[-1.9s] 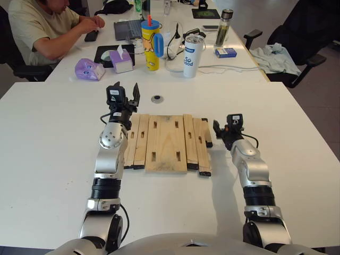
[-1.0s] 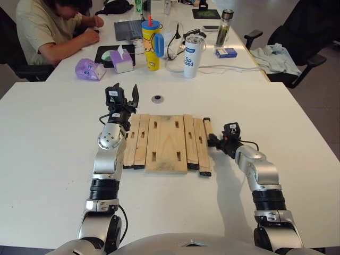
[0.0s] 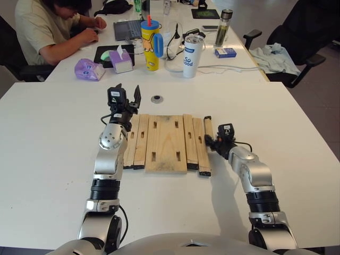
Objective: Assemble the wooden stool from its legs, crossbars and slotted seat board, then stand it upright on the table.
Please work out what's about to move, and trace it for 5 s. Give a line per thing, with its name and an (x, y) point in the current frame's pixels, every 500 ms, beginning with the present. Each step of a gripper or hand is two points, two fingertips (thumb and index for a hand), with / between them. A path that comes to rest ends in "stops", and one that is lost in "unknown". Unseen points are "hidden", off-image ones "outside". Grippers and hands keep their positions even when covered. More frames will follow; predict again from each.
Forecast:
short wooden crossbar: (209, 131) (212, 131) (211, 131) (194, 112) (181, 113) (178, 113) (155, 115) (141, 118) (135, 121) (130, 124) (131, 123)
left gripper: (121, 83)/(138, 85) (121, 83)/(138, 85) (120, 87)/(137, 87) (154, 91)/(161, 91) (165, 89)/(170, 90) (165, 89)/(170, 90) (141, 96)/(145, 96) (126, 101)/(130, 102) (121, 105)/(125, 106) (116, 109)/(119, 110) (121, 107)/(125, 108)
right gripper: (205, 135)/(216, 133) (208, 133)/(218, 132) (209, 133)/(217, 132) (191, 115)/(200, 111) (177, 117)/(186, 111) (174, 117)/(183, 112) (186, 120)/(196, 115) (192, 121)/(202, 117) (193, 120)/(203, 117) (194, 119)/(204, 116) (191, 122)/(201, 119)
hand on the left: (95, 33)/(98, 36) (96, 32)/(99, 35) (95, 32)/(97, 33) (81, 19)/(80, 17) (77, 17)/(74, 14) (80, 18)/(78, 15) (87, 22)/(88, 22) (91, 25)/(94, 27) (92, 28)/(95, 30) (93, 31)/(96, 34) (93, 33)/(96, 36)

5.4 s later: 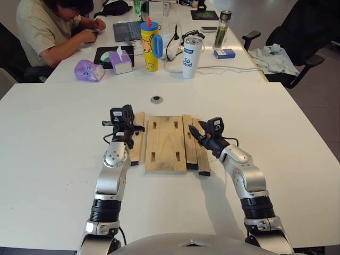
left gripper: (127, 105)/(131, 105) (131, 105)/(135, 105) (124, 103)/(132, 103) (119, 77)/(126, 78) (125, 68)/(129, 68) (135, 81)/(139, 81) (130, 75)/(133, 75) (137, 80)/(140, 80) (118, 54)/(122, 54) (124, 106)/(138, 107) (123, 112)/(139, 114)
right gripper: (189, 125)/(199, 121) (189, 127)/(198, 123) (187, 127)/(197, 124) (186, 128)/(196, 124) (184, 128)/(194, 124) (182, 127)/(192, 123) (183, 125)/(192, 122) (183, 126)/(193, 123) (183, 125)/(193, 122) stops

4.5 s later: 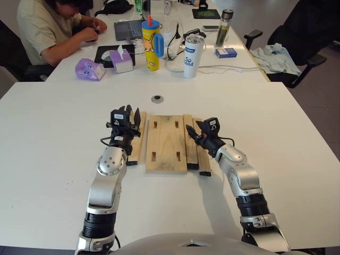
short wooden crossbar: (133, 120) (133, 120) (133, 119) (143, 96) (156, 78) (168, 84) (170, 102) (180, 104) (198, 89) (189, 98) (179, 107)
slotted wooden leg: (137, 139) (137, 139) (134, 138) (154, 119) (174, 106) (187, 113) (193, 127) (206, 123) (224, 104) (217, 110) (208, 116)
left gripper: (124, 106)/(138, 107) (123, 112)/(139, 114) (129, 110)/(134, 111) (140, 84)/(145, 85) (152, 64)/(158, 65) (163, 68)/(170, 70) (150, 59)/(159, 58) (151, 91)/(158, 98) (170, 159)/(172, 181) (171, 155)/(172, 175) (170, 152)/(172, 170)
right gripper: (186, 124)/(195, 121) (184, 124)/(193, 120) (185, 123)/(195, 119) (199, 102)/(200, 105) (209, 85)/(203, 95) (207, 84)/(199, 92) (203, 92)/(197, 95) (211, 88)/(209, 91) (227, 72)/(231, 78) (218, 83)/(218, 81) (207, 94)/(204, 87)

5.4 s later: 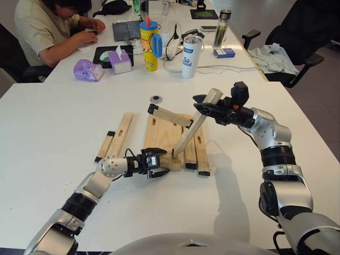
short wooden crossbar: (171, 116) (164, 124) (161, 132) (158, 133) (152, 130) (149, 130) (152, 129) (157, 128) (153, 129) stops
slotted wooden leg: (196, 123) (192, 126) (189, 131) (185, 131) (178, 126) (176, 126) (179, 126) (184, 125) (180, 123) (182, 122) (183, 122)
slotted wooden leg: (189, 141) (189, 141) (189, 142) (188, 143) (186, 144) (186, 144) (189, 143) (190, 143) (206, 118) (218, 66) (211, 75)
slotted wooden leg: (201, 147) (201, 147) (201, 147) (200, 147) (197, 147) (198, 147) (201, 147) (208, 146) (211, 145) (213, 144) (214, 144)
slotted wooden seat board: (164, 141) (164, 141) (164, 142) (162, 140) (156, 137) (154, 137) (157, 137) (160, 135) (155, 136) stops
left gripper: (167, 152)/(170, 170) (167, 152)/(171, 170) (168, 152)/(173, 169) (165, 150)/(172, 166) (160, 147)/(167, 163) (158, 147)/(165, 163) (159, 147)/(167, 162) (164, 146)/(172, 161) (161, 146)/(168, 162) (161, 128)/(169, 145) (163, 118)/(169, 134)
right gripper: (193, 105)/(193, 97) (185, 114)/(184, 103) (176, 132)/(175, 118) (177, 145)/(182, 133) (185, 152)/(197, 145) (176, 155)/(190, 153) (183, 153)/(198, 151) (184, 148)/(195, 146) (200, 123)/(211, 123) (216, 83)/(229, 82) (215, 96)/(225, 91)
hand on the left: (94, 36)/(98, 39) (94, 37)/(98, 41) (97, 40)/(101, 44) (96, 43)/(100, 47) (92, 44)/(96, 48) (93, 44)/(97, 48) (97, 43)/(101, 47) (101, 42)/(105, 46) (93, 37)/(97, 41) (95, 35)/(99, 39) (96, 33)/(100, 38)
hand on the right: (96, 28)/(99, 31) (97, 29)/(99, 33) (99, 33)/(102, 37) (99, 36)/(101, 40) (95, 37)/(98, 41) (96, 37)/(98, 41) (100, 37)/(103, 41) (104, 36)/(107, 40) (98, 32)/(100, 37) (98, 28)/(100, 32) (97, 26)/(100, 30)

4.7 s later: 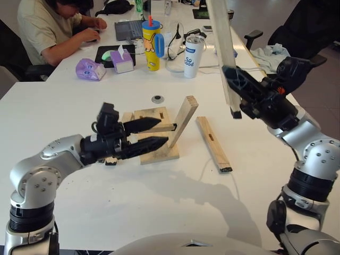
short wooden crossbar: (154, 129) (154, 129) (154, 129) (154, 129) (154, 129) (159, 126) (165, 123) (165, 123) (165, 123) (167, 123) (170, 121)
slotted wooden leg: (183, 122) (183, 122) (183, 122) (183, 122) (183, 122) (186, 117) (190, 113) (190, 113) (190, 113) (191, 115) (194, 115)
slotted wooden leg: (223, 45) (203, 95) (184, 145) (150, 144) (117, 143) (112, 130) (116, 119) (126, 126) (132, 126) (138, 126) (145, 123)
slotted wooden seat board: (156, 135) (156, 135) (156, 135) (156, 135) (156, 135) (158, 133) (159, 131) (159, 131) (159, 131) (162, 132) (165, 131)
left gripper: (161, 121)/(169, 139) (164, 116)/(170, 131) (167, 111)/(171, 123) (137, 117)/(141, 126) (107, 124)/(111, 130) (103, 113)/(108, 120) (107, 102)/(113, 110) (120, 109)/(125, 118) (128, 110)/(133, 121) (138, 111)/(142, 123) (147, 109)/(151, 120)
right gripper: (223, 66)/(235, 66) (210, 116)/(218, 108) (198, 165)/(201, 150) (186, 161)/(190, 148) (173, 157)/(179, 146) (167, 150)/(176, 143) (163, 145)/(175, 140) (157, 152)/(169, 142) (156, 153)/(168, 142) (158, 154)/(170, 144) (159, 157)/(171, 146)
hand on the left: (96, 33)/(100, 38) (96, 33)/(100, 38) (96, 33)/(100, 38) (96, 33)/(100, 38) (96, 33)/(100, 39) (96, 33)/(100, 39) (96, 34)/(100, 39) (95, 34)/(99, 39) (93, 34)/(96, 38) (95, 37)/(99, 42) (98, 40)/(101, 45)
hand on the right: (98, 26)/(100, 30) (97, 27)/(100, 30) (97, 27)/(100, 31) (97, 28)/(100, 32) (97, 28)/(100, 32) (97, 28)/(100, 32) (97, 28)/(100, 32) (97, 29)/(100, 33) (98, 29)/(101, 33) (103, 33)/(106, 37) (106, 36)/(109, 39)

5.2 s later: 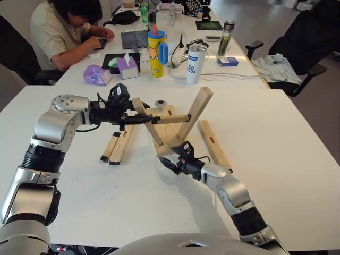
short wooden crossbar: (171, 120) (172, 120) (173, 120) (173, 120) (171, 117) (170, 116) (170, 116) (170, 116) (169, 115) stops
slotted wooden leg: (195, 114) (196, 113) (197, 113) (196, 112) (195, 110) (193, 108) (193, 108) (193, 108) (192, 107) (191, 105) (191, 108)
slotted wooden leg: (148, 122) (149, 121) (149, 121) (149, 121) (148, 119) (147, 117) (146, 117) (146, 117) (145, 116) (144, 115) (142, 113)
slotted wooden seat board: (166, 130) (167, 130) (168, 129) (167, 129) (166, 126) (165, 125) stops
left gripper: (150, 107)/(154, 118) (151, 107)/(154, 118) (152, 106)/(155, 117) (151, 106)/(155, 117) (144, 112)/(150, 126) (137, 97)/(148, 109) (134, 64)/(152, 72) (131, 31)/(155, 34) (117, 67)/(139, 69) (103, 104)/(124, 105) (110, 94)/(128, 96)
right gripper: (159, 158)/(171, 148) (161, 134)/(172, 126) (162, 111)/(173, 104) (170, 138)/(178, 132) (162, 140)/(169, 135) (161, 139)/(168, 134) (160, 139)/(167, 134) (159, 139)/(167, 133) (189, 125)/(197, 121) (219, 111)/(227, 108) (189, 91)/(201, 89)
hand on the left: (98, 41)/(101, 46) (99, 41)/(103, 45) (100, 40)/(104, 44) (99, 41)/(103, 44) (97, 38)/(100, 42) (92, 35)/(94, 37) (87, 32)/(86, 32) (82, 29)/(79, 27) (75, 24)/(71, 21) (69, 19)/(63, 16) (75, 18)/(71, 15)
hand on the right: (106, 36)/(108, 39) (105, 36)/(108, 39) (105, 36)/(107, 39) (104, 36)/(106, 39) (100, 33)/(102, 36) (97, 31)/(99, 35) (95, 31)/(97, 35) (93, 31)/(96, 35) (93, 29)/(93, 32) (93, 27)/(91, 30) (99, 25)/(100, 29)

